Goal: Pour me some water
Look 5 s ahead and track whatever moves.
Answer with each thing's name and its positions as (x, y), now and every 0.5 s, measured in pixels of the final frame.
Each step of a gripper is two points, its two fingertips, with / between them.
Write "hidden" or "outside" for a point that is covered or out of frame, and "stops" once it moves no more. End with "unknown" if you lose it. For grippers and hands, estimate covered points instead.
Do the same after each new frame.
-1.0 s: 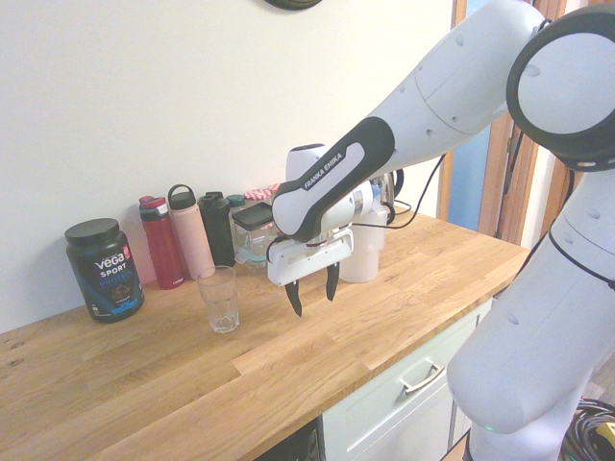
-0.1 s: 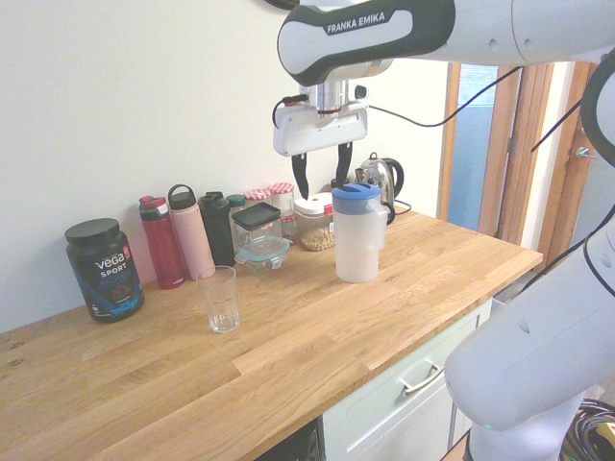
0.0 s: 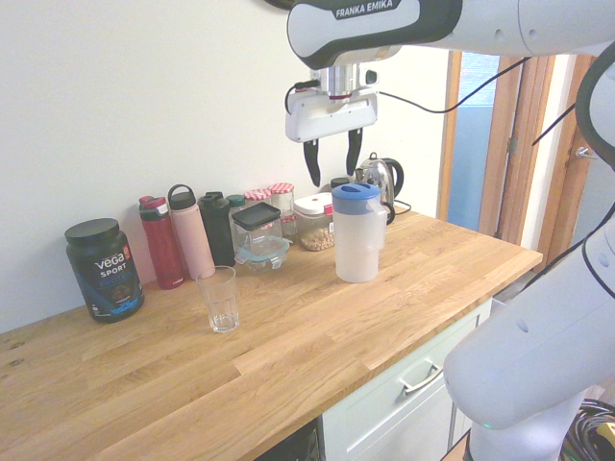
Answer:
translucent pitcher with blue lid: (357, 233) (357, 233) (357, 233) (357, 233) (357, 233) (357, 234) (352, 236) (339, 213) (299, 214) (270, 227) (267, 237)
robot gripper: (317, 186)/(350, 176) (357, 181)/(385, 171) (365, 213)/(388, 201) (366, 216)/(388, 207) (367, 221)/(386, 213) (368, 223)/(378, 213) (366, 223)/(377, 212) (355, 196)/(366, 186) (318, 190)/(327, 182) (288, 198)/(294, 191) (277, 204)/(281, 198)

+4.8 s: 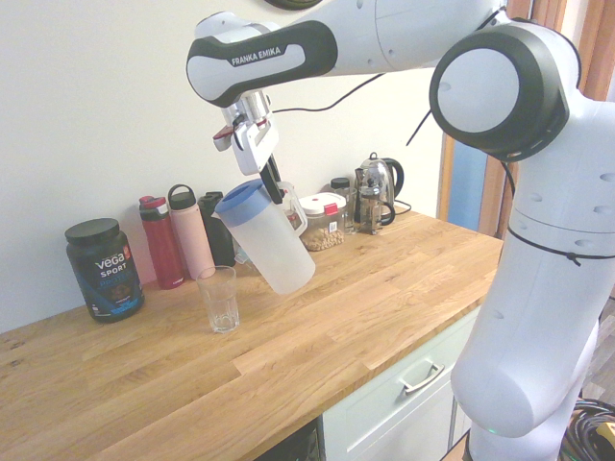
translucent pitcher with blue lid: (265, 235) (269, 239) (272, 244) (275, 251) (279, 258) (274, 260) (274, 246) (293, 220) (322, 217) (344, 221) (356, 231)
robot gripper: (279, 204)/(283, 197) (274, 205)/(278, 200) (269, 208)/(273, 204) (273, 216)/(278, 212) (275, 224)/(280, 219) (273, 226)/(277, 221) (280, 211)/(285, 205) (308, 189)/(313, 181) (339, 195)/(347, 185) (362, 204)/(371, 193) (374, 216)/(382, 205)

